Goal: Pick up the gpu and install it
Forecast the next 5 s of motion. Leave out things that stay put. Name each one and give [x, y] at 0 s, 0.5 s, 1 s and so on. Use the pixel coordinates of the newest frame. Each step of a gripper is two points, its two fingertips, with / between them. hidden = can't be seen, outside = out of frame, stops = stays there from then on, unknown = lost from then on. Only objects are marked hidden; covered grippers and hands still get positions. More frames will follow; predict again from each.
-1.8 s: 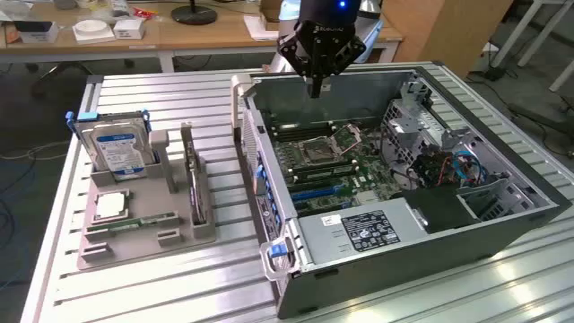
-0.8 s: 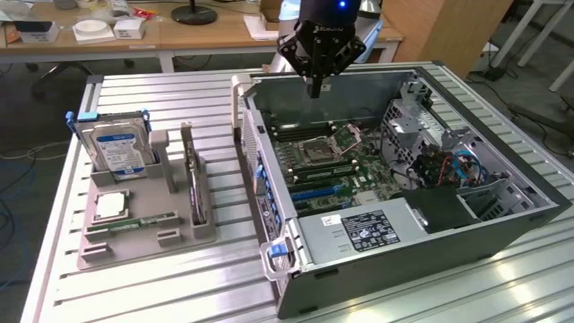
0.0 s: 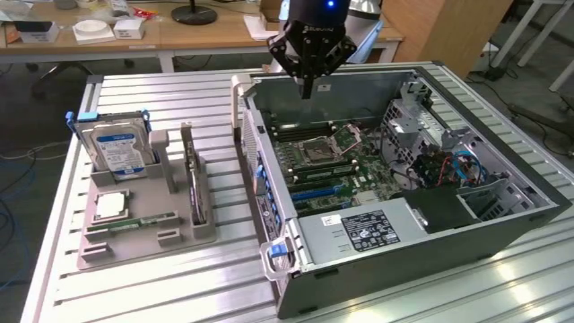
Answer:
gripper: [304, 97]/[304, 97] [296, 97]/[296, 97] [288, 98]/[288, 98] [281, 99]/[281, 99] [275, 99]/[275, 99] [267, 100]/[267, 100] [259, 101]/[259, 101] [252, 101]/[252, 101] [246, 102]/[246, 102] [239, 103]/[239, 103] [229, 104]/[229, 104]

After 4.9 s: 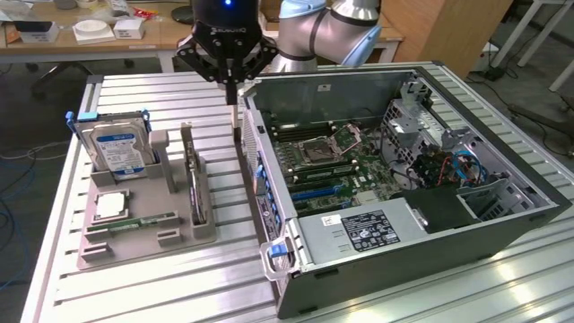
gripper: [231, 103]/[231, 103] [221, 104]/[221, 104] [213, 105]/[213, 105] [209, 106]/[208, 106] [206, 107]/[205, 107] [202, 109]/[202, 109] [193, 111]/[193, 111] stops

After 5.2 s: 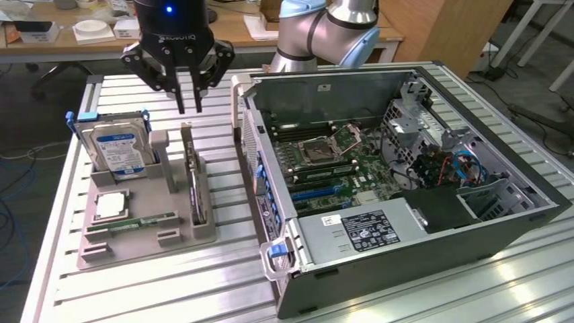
gripper: [195, 111]/[186, 112] [202, 111]/[179, 113] [207, 110]/[171, 113] [208, 111]/[169, 115] [207, 115]/[168, 119] [208, 120]/[170, 125] [209, 129]/[171, 134] [209, 133]/[172, 138] [210, 139]/[173, 144] [211, 145]/[174, 150] [211, 149]/[175, 155]

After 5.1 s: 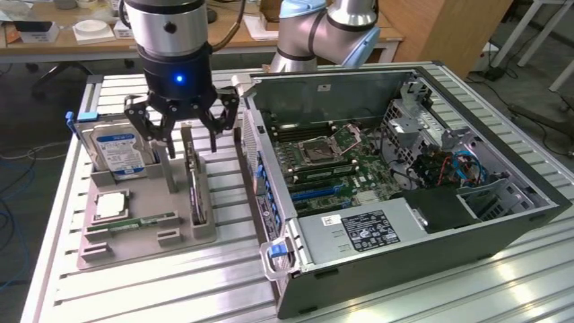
gripper: [211, 150]/[175, 156] [212, 154]/[176, 160] [212, 158]/[177, 164] [213, 161]/[178, 167] [214, 163]/[179, 169] [214, 164]/[180, 170] [215, 165]/[181, 171] [216, 166]/[182, 172] [217, 168]/[183, 174] [214, 171]/[181, 177] [214, 174]/[181, 180]

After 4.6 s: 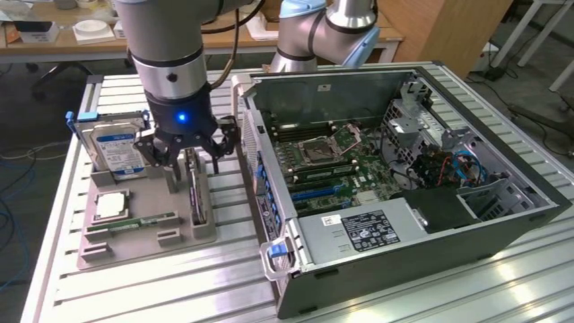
gripper: [214, 171]/[181, 177] [214, 174]/[181, 180] [213, 177]/[180, 183] [210, 176]/[177, 182] [209, 172]/[177, 178] [209, 175]/[177, 181] [209, 177]/[177, 183] [209, 180]/[178, 185] [210, 183]/[178, 187] stops

